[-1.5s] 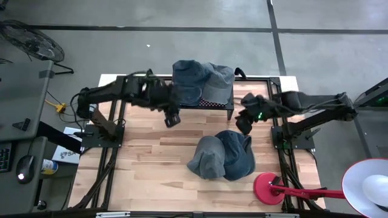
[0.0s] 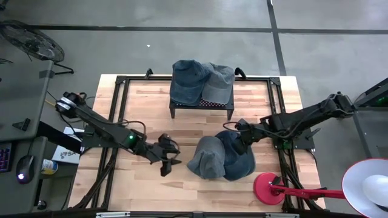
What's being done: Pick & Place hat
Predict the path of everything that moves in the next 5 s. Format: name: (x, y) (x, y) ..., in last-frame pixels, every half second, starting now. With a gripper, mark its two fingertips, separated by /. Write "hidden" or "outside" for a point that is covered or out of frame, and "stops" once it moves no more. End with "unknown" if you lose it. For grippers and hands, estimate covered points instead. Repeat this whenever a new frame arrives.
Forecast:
gray baseball cap: (208, 158) (208, 158) (208, 158) (208, 158) (208, 158) (208, 158) (208, 155) (208, 150) (210, 159) (212, 163) (212, 162)
robot's left gripper: (180, 153)/(181, 162) (187, 154)/(190, 161) (191, 154)/(195, 159) (190, 159)/(195, 163) (188, 163)/(193, 166) (190, 166)/(190, 166) (197, 159)/(197, 159) (204, 152)/(204, 152) (203, 160)/(203, 160) stops
robot's right gripper: (231, 146)/(234, 143) (231, 152)/(233, 148) (232, 155)/(234, 151) (233, 156)/(234, 152) (233, 156)/(234, 152) (232, 157)/(233, 153) (228, 160)/(228, 156) (233, 154)/(231, 149) (233, 143)/(232, 137) (234, 150)/(232, 144) (233, 150)/(231, 145)

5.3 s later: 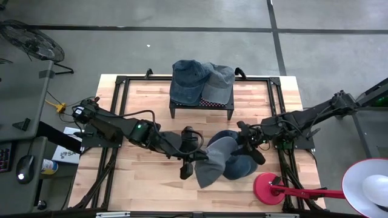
gray baseball cap: (213, 161) (214, 150) (213, 134) (223, 103) (234, 98) (240, 95) (238, 97) (240, 94) (222, 82) (206, 107) (194, 131)
robot's left gripper: (208, 156)/(208, 156) (209, 150)/(209, 151) (192, 127)/(194, 133) (186, 116)/(189, 122) (214, 107)/(216, 113) (221, 106)/(222, 112) (227, 107)/(228, 113) (228, 109)/(228, 110) (220, 103)/(220, 103) (191, 126)/(191, 126) (178, 145)/(178, 146)
robot's right gripper: (231, 155)/(229, 149) (230, 152)/(230, 152) (228, 141)/(228, 141) (242, 114)/(242, 114) (255, 111)/(255, 110) (259, 112)/(259, 112) (255, 113)/(255, 113) (253, 112)/(252, 110) (240, 125)/(237, 118) (232, 141)/(229, 134) (229, 132)/(228, 124)

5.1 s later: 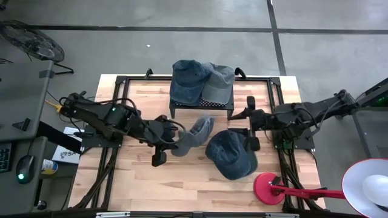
gray baseball cap: (192, 136) (190, 135) (189, 135) (189, 135) (189, 135) (195, 135) (202, 116) (208, 91) (210, 83) (213, 82) (216, 82)
robot's left gripper: (177, 146)/(177, 146) (175, 145)/(175, 145) (174, 145)/(174, 145) (174, 145)/(174, 145) (174, 145)/(174, 145) (174, 136)/(175, 143) (163, 108)/(166, 116) (160, 97)/(165, 105) (156, 88)/(162, 96) (153, 82)/(159, 89) (149, 75)/(155, 83)
robot's right gripper: (228, 130)/(227, 121) (213, 126)/(213, 117) (206, 123)/(205, 115) (205, 126)/(203, 117) (203, 122)/(203, 120) (204, 122)/(204, 120) (212, 102)/(212, 100) (218, 75)/(219, 74) (220, 65)/(220, 63) (220, 66)/(221, 64) (224, 68)/(225, 66)

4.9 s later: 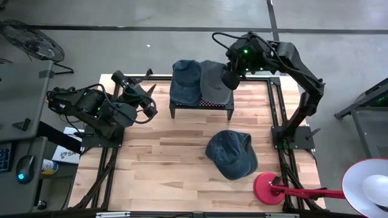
robot's left gripper: (149, 76)/(156, 83) (149, 75)/(155, 83) (149, 75)/(156, 83) (148, 74)/(155, 82) (148, 74)/(155, 82) (148, 73)/(155, 81) (147, 73)/(155, 81) (147, 73)/(155, 81) (152, 78)/(158, 86) (174, 101)/(177, 109) (199, 121)/(201, 128)
robot's right gripper: (224, 68)/(225, 67) (224, 66)/(225, 65) (224, 66)/(225, 65) (223, 64)/(224, 63) (218, 58)/(219, 57) (215, 61)/(216, 60) (210, 68)/(210, 67) (212, 64)/(216, 59) (222, 69)/(227, 64) (227, 81)/(233, 75) (226, 87)/(232, 80)

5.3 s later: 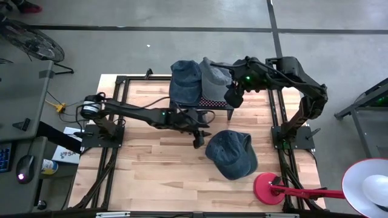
dark blue baseball cap: (229, 154) (229, 154) (229, 154) (229, 154) (229, 154) (229, 154) (223, 151) (218, 148) (213, 145) (195, 135) (178, 125)
robot's left gripper: (209, 127)/(210, 134) (216, 131)/(219, 140) (218, 131)/(223, 142) (217, 130)/(222, 141) (218, 133)/(222, 144) (217, 136)/(220, 143) (216, 139)/(217, 140) (214, 142)/(214, 142) (205, 137)/(205, 137) (187, 134)/(187, 134) (170, 123)/(170, 123)
robot's right gripper: (226, 87)/(231, 80) (226, 89)/(230, 81) (226, 90)/(230, 82) (226, 90)/(230, 82) (226, 90)/(230, 82) (226, 90)/(230, 82) (226, 90)/(230, 82) (226, 90)/(230, 82) (227, 89)/(230, 81) (226, 86)/(230, 78) (215, 89)/(217, 81)

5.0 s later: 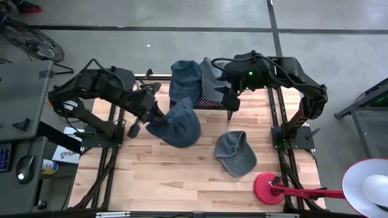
dark blue baseball cap: (178, 125) (175, 123) (176, 108) (178, 96) (179, 84) (179, 79) (178, 78) (165, 90) (155, 98) stops
robot's left gripper: (170, 123)/(170, 123) (167, 117)/(167, 117) (169, 104)/(169, 104) (169, 87)/(169, 88) (172, 70)/(172, 70) (171, 61)/(171, 61) (170, 63)/(170, 63) (155, 77)/(155, 77) (138, 88)/(138, 88) (143, 91)/(143, 91) (143, 90)/(143, 90)
robot's right gripper: (215, 89)/(217, 81) (201, 94)/(202, 85) (199, 92)/(201, 83) (201, 86)/(203, 78) (220, 87)/(225, 81) (220, 91)/(226, 84) (213, 91)/(217, 83) (202, 96)/(204, 87) (190, 99)/(189, 90) (182, 105)/(180, 97) (178, 110)/(176, 102)

